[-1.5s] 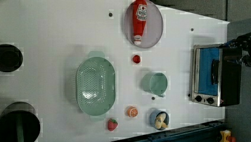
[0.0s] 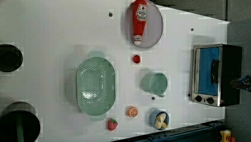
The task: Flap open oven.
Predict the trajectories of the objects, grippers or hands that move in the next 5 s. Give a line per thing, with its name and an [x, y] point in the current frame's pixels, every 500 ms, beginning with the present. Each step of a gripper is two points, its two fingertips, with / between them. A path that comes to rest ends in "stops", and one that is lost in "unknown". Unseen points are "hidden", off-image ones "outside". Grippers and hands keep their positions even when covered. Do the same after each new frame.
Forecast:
blue oven door with black handle: [209, 71] [209, 71] [209, 71] [209, 71] [209, 71] [209, 71] [209, 71] [207, 71] [197, 71] [189, 71] [188, 71]
robot gripper: [231, 86]/[231, 82] [227, 79]/[226, 76] [228, 77]/[228, 75] [227, 78]/[227, 76] [220, 76]/[220, 74] [214, 75]/[214, 72] [212, 75]/[212, 72] [208, 73]/[208, 70] [191, 71]/[191, 69] [178, 72]/[178, 69] [176, 72]/[176, 69]

